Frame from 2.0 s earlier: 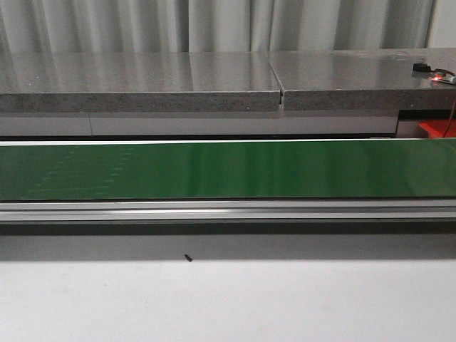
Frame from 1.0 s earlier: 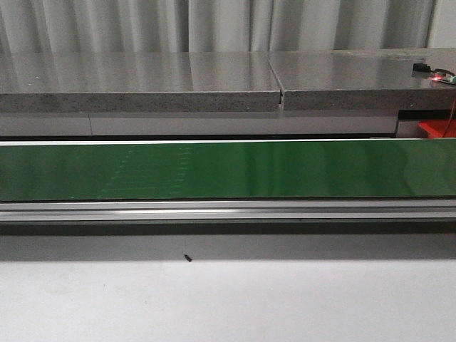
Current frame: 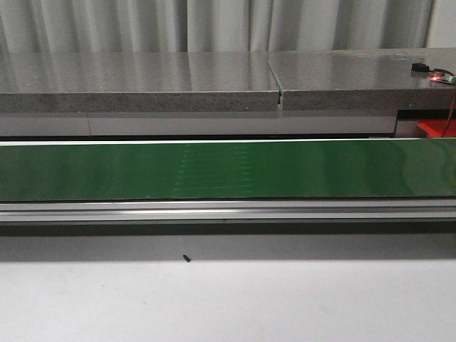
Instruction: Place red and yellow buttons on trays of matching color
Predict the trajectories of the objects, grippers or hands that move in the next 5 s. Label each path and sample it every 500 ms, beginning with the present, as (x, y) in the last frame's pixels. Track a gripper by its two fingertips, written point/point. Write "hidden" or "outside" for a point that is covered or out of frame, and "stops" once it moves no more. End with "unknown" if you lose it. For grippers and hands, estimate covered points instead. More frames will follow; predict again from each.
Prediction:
yellow push button: hidden hidden hidden hidden (53, 142) (88, 142) (123, 142) (161, 141) (198, 141) (231, 140) (267, 140)
yellow push button: hidden hidden hidden hidden hidden hidden hidden hidden hidden (0, 145) (28, 144)

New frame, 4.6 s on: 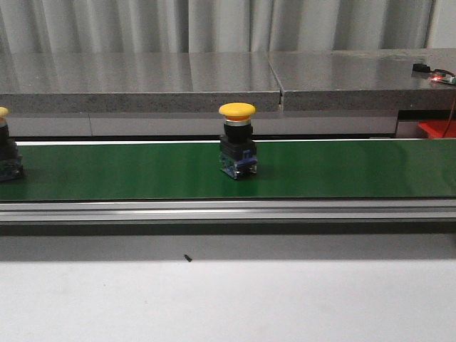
yellow push button: (238, 140) (275, 140) (311, 139) (349, 139) (377, 139) hidden hidden hidden hidden hidden hidden
yellow push button: (0, 145) (35, 144) (69, 144) (105, 143) (141, 143) (177, 143) (214, 142) (250, 142) (286, 141) (321, 141) (359, 140)
robot's right gripper: outside outside outside (397, 89)/(439, 87) (362, 122)/(389, 119) (398, 112)/(424, 110) outside outside outside outside outside

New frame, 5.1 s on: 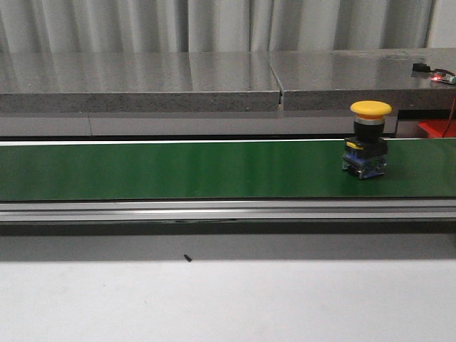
yellow push button: (367, 140) (404, 139) (440, 139) (455, 114) hidden hidden hidden hidden hidden hidden hidden
robot's right gripper: outside outside (427, 124)/outside (442, 102)/outside outside outside stops

